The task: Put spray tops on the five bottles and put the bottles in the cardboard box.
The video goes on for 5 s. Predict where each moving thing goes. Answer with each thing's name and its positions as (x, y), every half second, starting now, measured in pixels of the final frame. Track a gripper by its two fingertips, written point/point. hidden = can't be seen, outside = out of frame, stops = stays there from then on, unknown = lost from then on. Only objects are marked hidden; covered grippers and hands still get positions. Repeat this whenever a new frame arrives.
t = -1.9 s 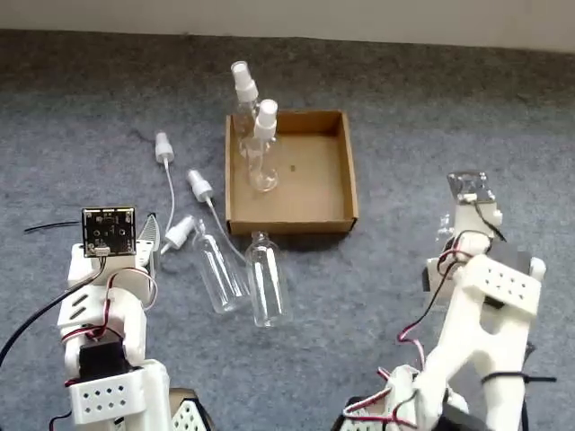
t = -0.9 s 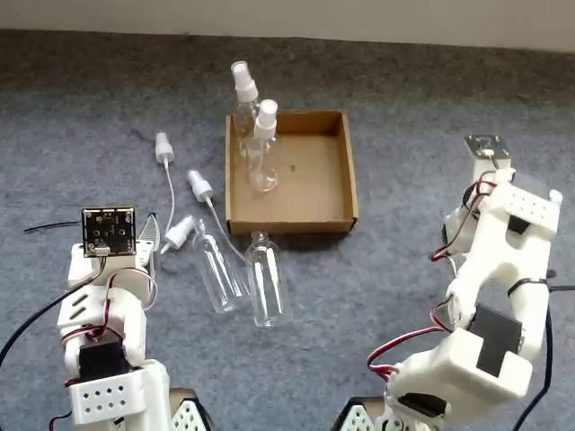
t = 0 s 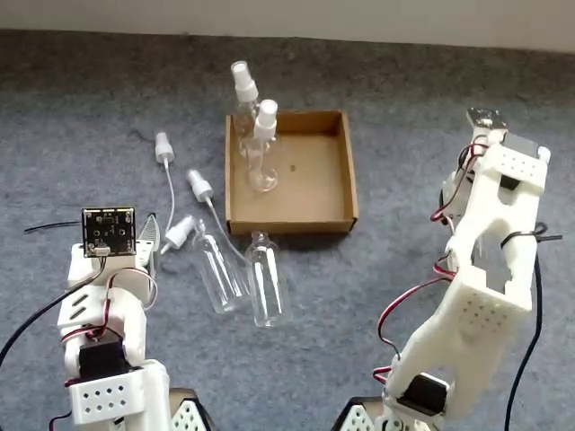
clear plastic bottle: (468, 242) (468, 242) (468, 242) (467, 241) (473, 237) (476, 236) (473, 238) (472, 239) (471, 239) (468, 237) (464, 229)
left gripper: (115, 214)/(153, 214) (115, 214)/(153, 214) (115, 214)/(153, 214) (115, 214)/(153, 214) (115, 214)/(153, 214) (115, 214)/(153, 214) (115, 214)/(153, 214) (115, 214)/(153, 214) (115, 214)/(153, 214) (112, 210)/(150, 210) (100, 191)/(138, 190)
right gripper: (446, 221)/(487, 228) (445, 236)/(489, 242) (445, 249)/(491, 252) (444, 249)/(484, 252) (452, 240)/(486, 244) (455, 239)/(492, 243) (450, 248)/(493, 250) (447, 252)/(494, 255) (450, 244)/(495, 249) (444, 238)/(481, 241) (438, 209)/(481, 213)

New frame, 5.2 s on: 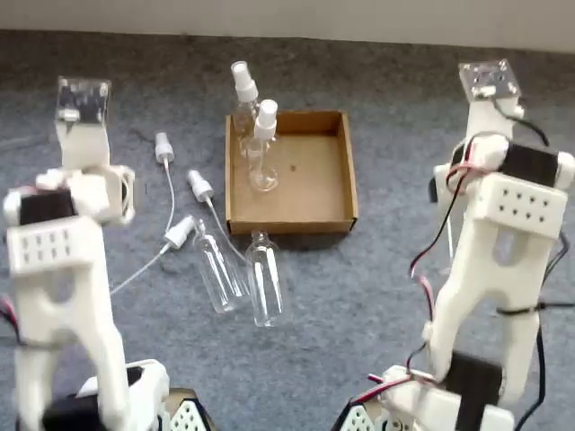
clear plastic bottle: (462, 226) (429, 252) (420, 253) (420, 253) (420, 253) (420, 253) (420, 253) (420, 253) (391, 239) (341, 215) (308, 225)
white spray top with tube: (166, 172) (166, 172) hidden hidden (155, 178) (155, 178) (153, 178) (149, 179) (139, 161) (139, 143) (228, 99)
left gripper: (94, 184)/(133, 182) (113, 136)/(146, 133) (133, 141)/(162, 140) (146, 154)/(170, 154) (118, 118)/(144, 117) (115, 115)/(146, 118) (134, 138)/(159, 143) (144, 150)/(163, 155) (138, 133)/(161, 139) (137, 118)/(169, 128) (230, 60)/(267, 72)
right gripper: (435, 198)/(481, 202) (400, 237)/(448, 232) (390, 246)/(438, 237) (390, 246)/(438, 237) (390, 246)/(438, 237) (390, 246)/(438, 237) (390, 246)/(438, 237) (390, 246)/(438, 237) (362, 232)/(408, 221) (315, 208)/(358, 194) (283, 221)/(325, 202)

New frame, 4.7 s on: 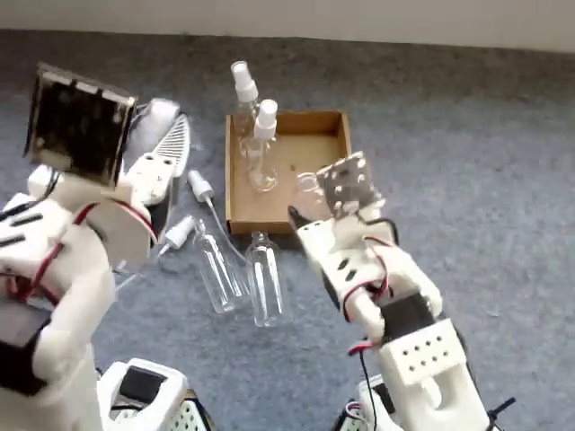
clear plastic bottle: (315, 212) (304, 234) (305, 231) (307, 230) stops
white spray top with tube: (150, 133) (279, 76) (328, 90) (332, 110) (324, 152) (311, 197) stops
left gripper: (151, 102)/(185, 114) (282, 32)/(322, 44) (332, 49)/(365, 58) (336, 74)/(365, 84) (322, 120)/(350, 133) (301, 163)/(330, 179) (300, 139)/(333, 158) (305, 144)/(334, 161) (309, 149)/(335, 164) (302, 145)/(330, 164) (243, 144)/(278, 162)
right gripper: (289, 207)/(332, 190) (279, 231)/(321, 209) (280, 225)/(323, 205) (284, 225)/(326, 203) (287, 226)/(329, 203) (290, 229)/(332, 204) (289, 229)/(332, 203) (289, 231)/(331, 205) (289, 232)/(330, 207) (287, 229)/(330, 207) (287, 223)/(331, 205)

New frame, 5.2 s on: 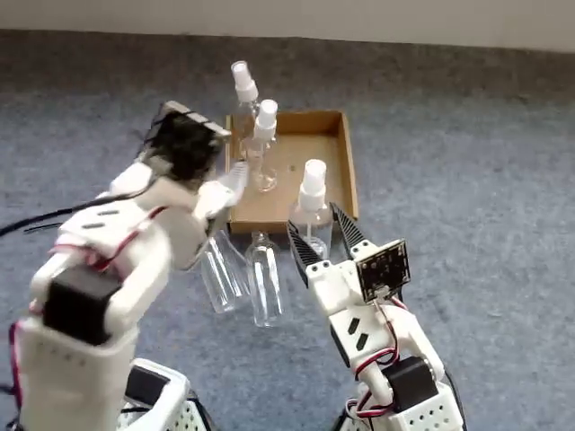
clear plastic bottle: (311, 230) (284, 208) (256, 186) (245, 178) (245, 178) (243, 181) (246, 188) (251, 186) (255, 171) (258, 171) (258, 179)
white spray top with tube: (312, 198) (281, 172) (250, 147) (238, 137) (237, 138) (236, 141) (239, 148) (246, 147) (253, 132) (259, 134) (259, 144)
left gripper: (207, 145)/(245, 161) (201, 174)/(242, 189) (195, 202)/(238, 217) (198, 208)/(241, 228) (201, 204)/(245, 227) (204, 205)/(246, 229) (209, 206)/(250, 234) (206, 205)/(249, 231) (199, 204)/(245, 224) (179, 202)/(220, 213) (167, 201)/(204, 208)
right gripper: (287, 221)/(332, 203) (259, 200)/(303, 182) (231, 179)/(274, 160) (220, 171)/(262, 152) (219, 172)/(262, 153) (219, 177)/(262, 158) (222, 184)/(265, 163) (227, 180)/(270, 160) (230, 162)/(274, 144) (236, 159)/(277, 143) (238, 168)/(278, 151)

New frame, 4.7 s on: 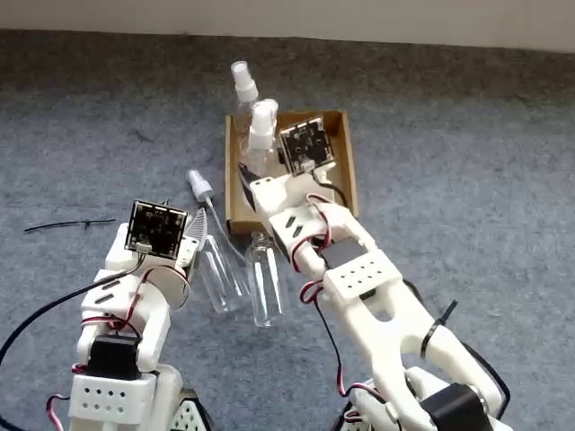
clear plastic bottle: (259, 174) (258, 182) (258, 188) (257, 190) (257, 192) (257, 193) (259, 194) (261, 195) (259, 196) (252, 198) (253, 199)
white spray top with tube: (261, 138) (259, 147) (257, 155) (257, 158) (256, 160) (257, 163) (259, 165) (261, 166) (259, 168) (252, 170) (254, 173)
right gripper: (239, 163)/(279, 145) (237, 172)/(277, 155) (236, 180)/(276, 163) (236, 182)/(275, 165) (236, 184)/(275, 167) (236, 186)/(275, 169) (238, 188)/(277, 172) (241, 190)/(280, 174) (238, 192)/(278, 175) (232, 192)/(271, 174) (234, 193)/(271, 172)

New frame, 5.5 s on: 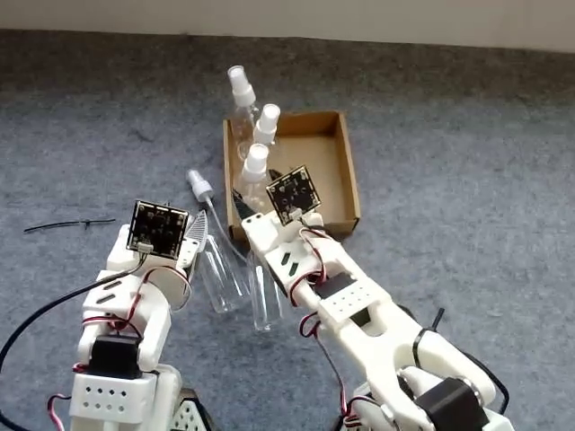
clear plastic bottle: (267, 285) (267, 285) (267, 285) (267, 285) (267, 285) (267, 285) (267, 285) (269, 286) (293, 283) (372, 250) (435, 224)
left gripper: (168, 202)/(205, 210) (168, 202)/(205, 210) (168, 202)/(205, 210) (168, 202)/(205, 210) (168, 202)/(205, 210) (168, 202)/(205, 210) (168, 202)/(205, 210) (168, 202)/(205, 210) (163, 202)/(199, 209) (135, 202)/(173, 205) (113, 201)/(151, 201)
right gripper: (233, 189)/(270, 169) (237, 188)/(274, 167) (240, 198)/(280, 176) (242, 199)/(282, 178) (251, 232)/(291, 209) (256, 289)/(295, 264) (252, 306)/(289, 281) (254, 307)/(291, 283) (280, 299)/(313, 282) (353, 266)/(392, 260) (411, 241)/(455, 242)

